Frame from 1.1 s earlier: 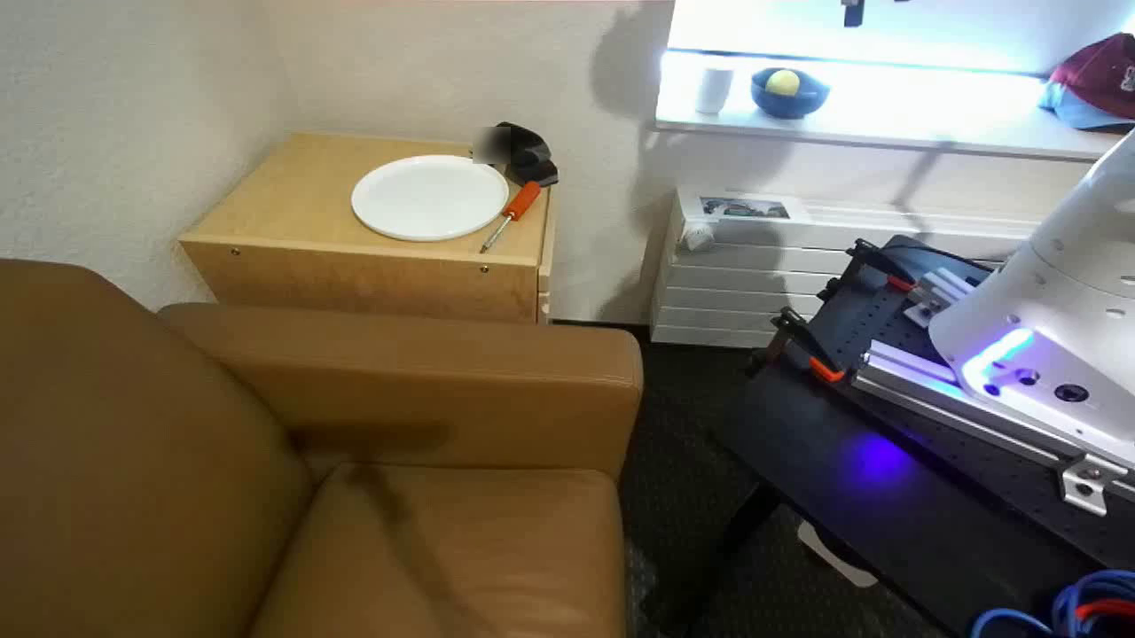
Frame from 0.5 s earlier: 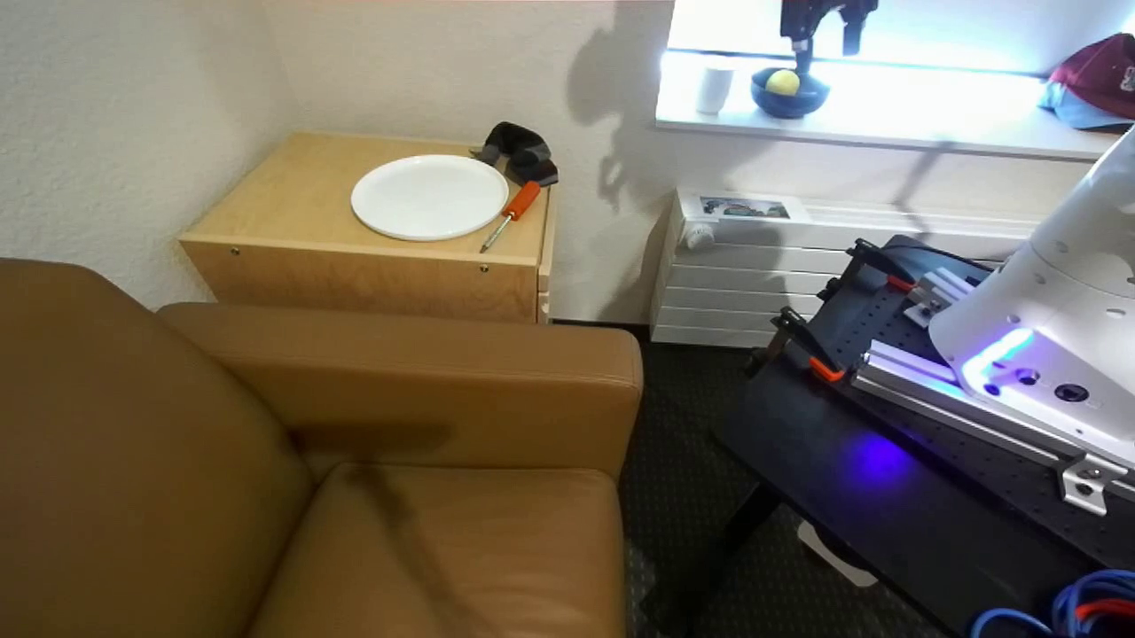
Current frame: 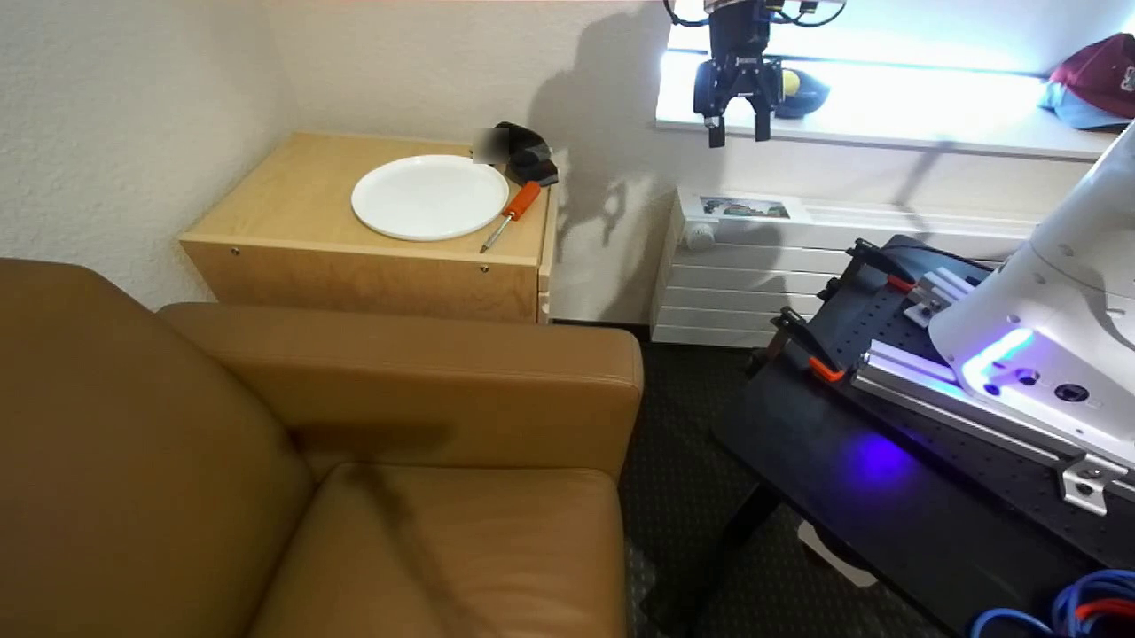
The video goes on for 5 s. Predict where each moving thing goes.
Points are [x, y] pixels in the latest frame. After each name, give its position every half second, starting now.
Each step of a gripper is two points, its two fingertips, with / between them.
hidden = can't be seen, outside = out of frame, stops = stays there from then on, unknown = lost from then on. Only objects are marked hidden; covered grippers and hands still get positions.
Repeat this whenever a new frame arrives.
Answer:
gripper: [759, 140]/[720, 146] [714, 151]/[669, 148] [650, 161]/[605, 151] [644, 167]/[600, 156] [622, 194]/[578, 184] [615, 205]/[570, 193] [601, 227]/[557, 217] [590, 227]/[548, 215] [590, 225]/[548, 212] [581, 223]/[551, 213] [574, 215]/[566, 212]

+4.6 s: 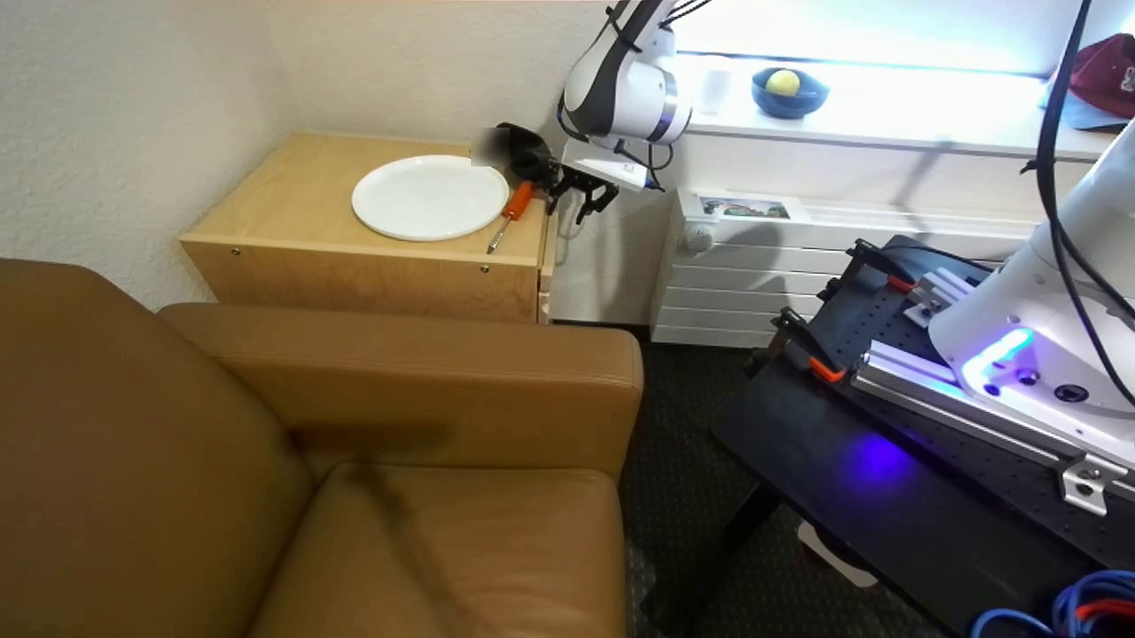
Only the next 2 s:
wooden drawer: [548, 232] [560, 232] [590, 232] [622, 232] [645, 232]
gripper: [577, 221]/[552, 213] [579, 214]/[576, 212] [646, 217]/[646, 216] [705, 220]/[705, 220] [743, 221]/[728, 218]

